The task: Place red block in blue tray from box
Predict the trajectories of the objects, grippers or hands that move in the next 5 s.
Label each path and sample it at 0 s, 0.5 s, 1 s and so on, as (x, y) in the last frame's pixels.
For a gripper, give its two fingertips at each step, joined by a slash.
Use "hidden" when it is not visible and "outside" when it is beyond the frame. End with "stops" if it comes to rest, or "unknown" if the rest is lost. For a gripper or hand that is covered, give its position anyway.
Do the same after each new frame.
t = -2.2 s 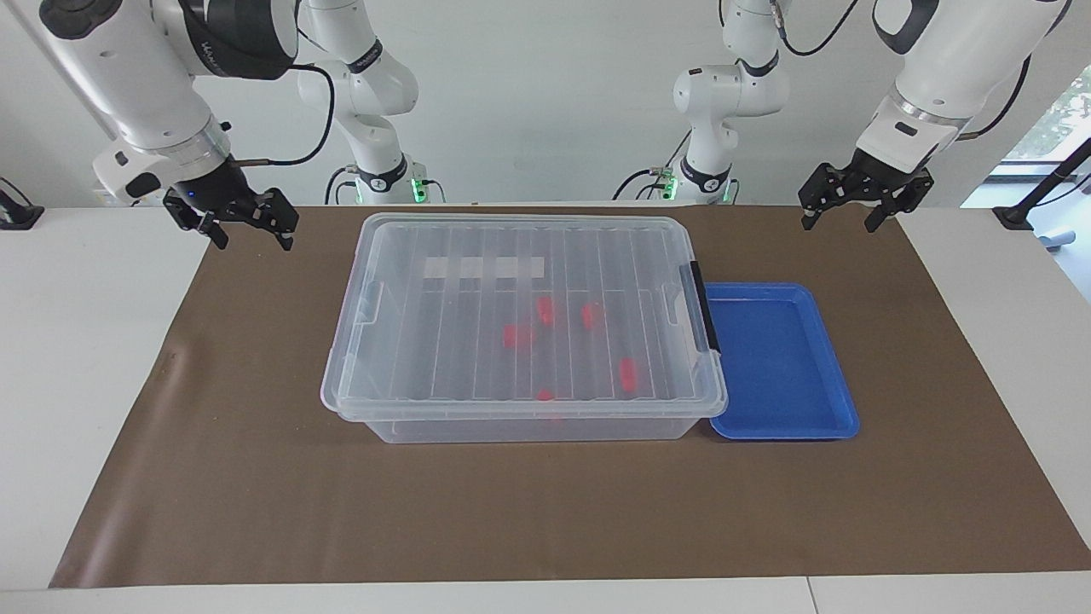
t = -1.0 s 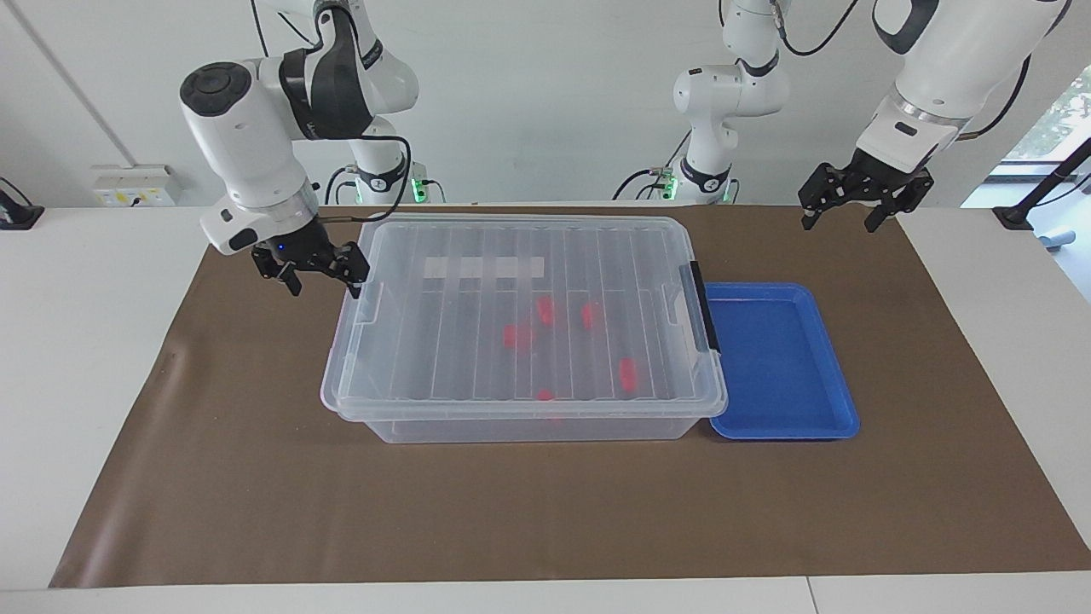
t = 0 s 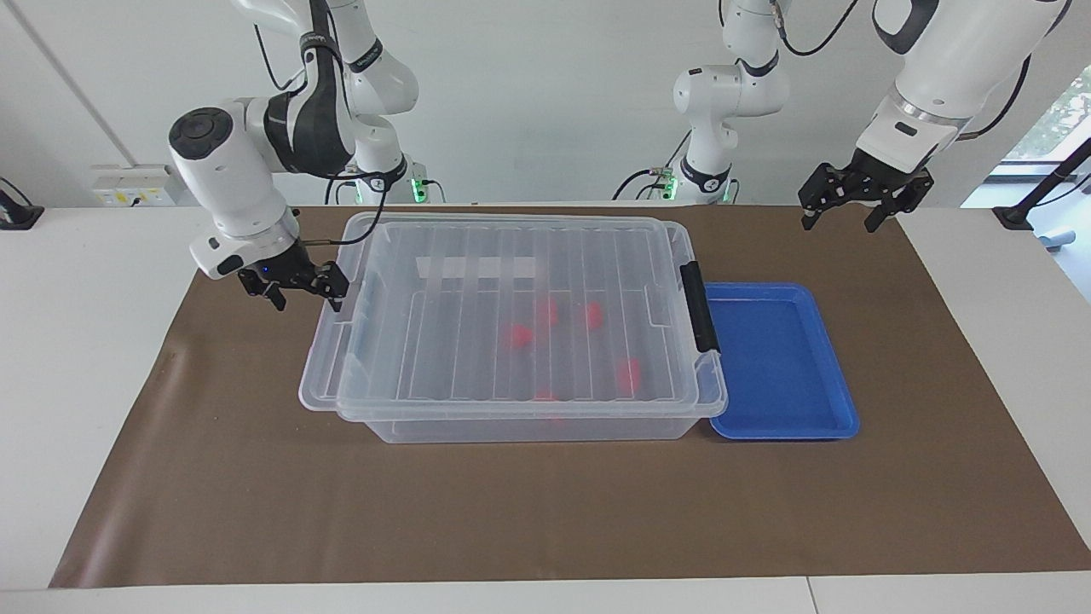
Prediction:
clear plastic box lid: (501, 312) (459, 312) (426, 312) (397, 312) (383, 312) stops
red block: (627, 373) (627, 373) (627, 373) (627, 373) (627, 373) (627, 373) (627, 373) (627, 373) (626, 373) (624, 369) (649, 324)
robot's left gripper: (813, 223)/(871, 225) (813, 223)/(871, 225) (813, 223)/(871, 225) (789, 225)/(848, 229) (695, 256)/(751, 263) (627, 297)/(678, 301) (603, 340)/(652, 343) (601, 363)/(644, 365) (609, 369)/(633, 369) (614, 367)/(630, 366) (635, 317)/(653, 316)
robot's right gripper: (283, 307)/(335, 308) (247, 308)/(300, 307) (215, 308)/(270, 304) (183, 305)/(239, 299) (175, 303)/(231, 297) (170, 302)/(226, 296) (173, 268)/(236, 261) (212, 234)/(274, 230) (230, 235)/(292, 231) (229, 236)/(291, 232) (227, 238)/(283, 235)

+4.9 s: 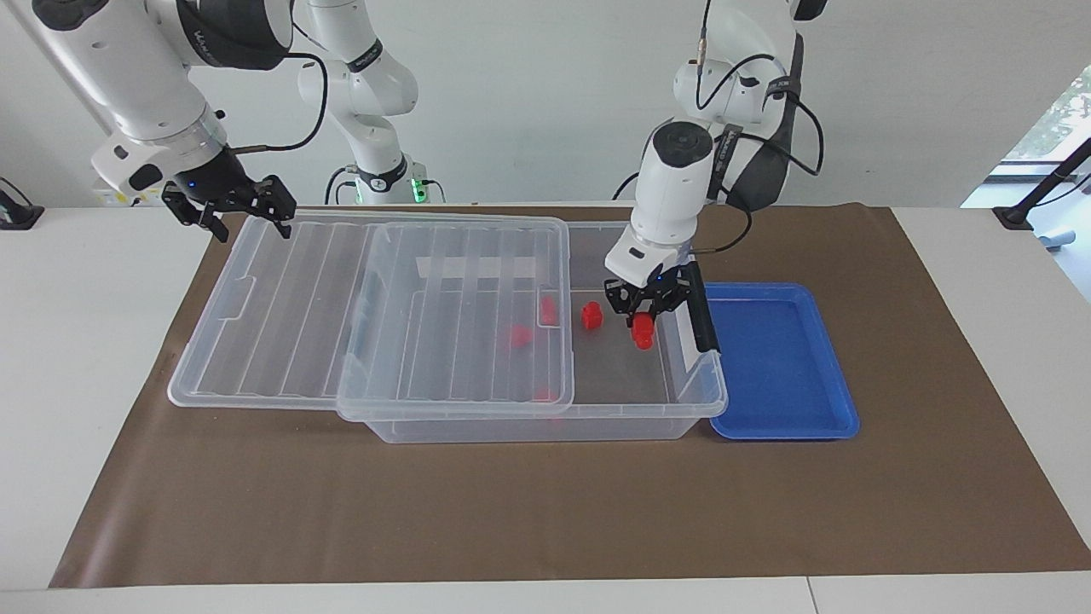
clear plastic box lid: (378, 312) (378, 312) (378, 312) (381, 312) (403, 312) (471, 312) (502, 312) (522, 312) stops
red block: (643, 329) (700, 290) (763, 316) (773, 350) (769, 368) stops
robot's left gripper: (632, 324)/(650, 323) (686, 284)/(705, 283) (755, 311)/(774, 311) (765, 346)/(782, 347) (760, 364)/(776, 364) (756, 364)/(785, 364) (764, 354)/(814, 354) (792, 306)/(848, 305) (803, 263)/(860, 263) (804, 227)/(861, 228) (799, 215)/(856, 216)
robot's right gripper: (226, 236)/(285, 233) (196, 257)/(209, 256) (175, 277)/(175, 277) (189, 303)/(190, 303) (229, 309)/(229, 309) (296, 312)/(297, 312) (323, 311)/(323, 311) (339, 309)/(340, 309) (340, 309)/(341, 309) (316, 287)/(320, 288) (236, 241)/(285, 245)

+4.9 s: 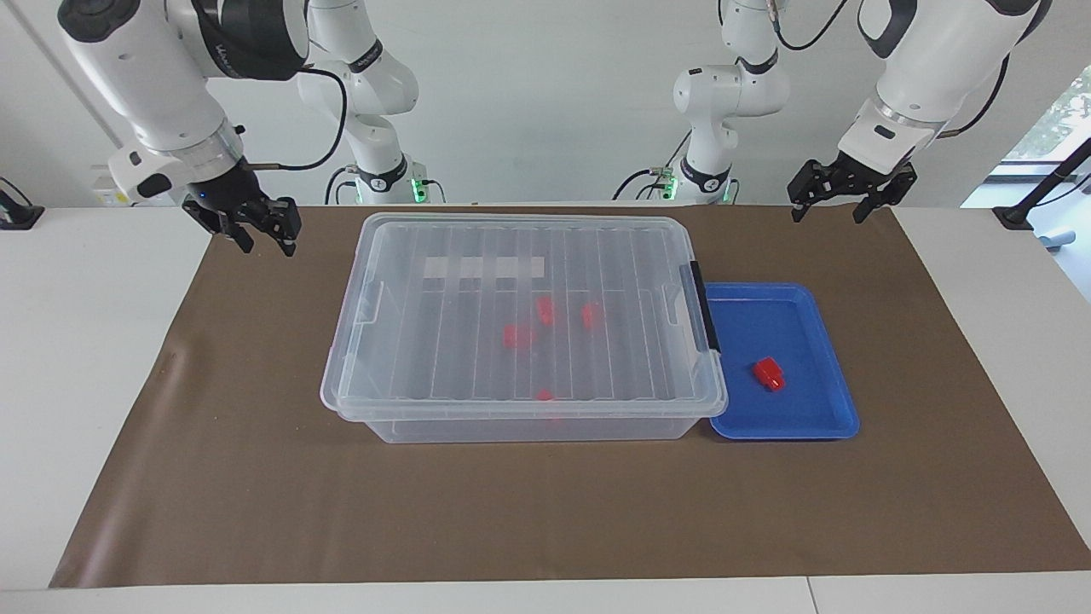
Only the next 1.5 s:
robot's right gripper: (252, 249)/(290, 252) (223, 241)/(281, 246) (209, 240)/(269, 244) (207, 240)/(269, 242)

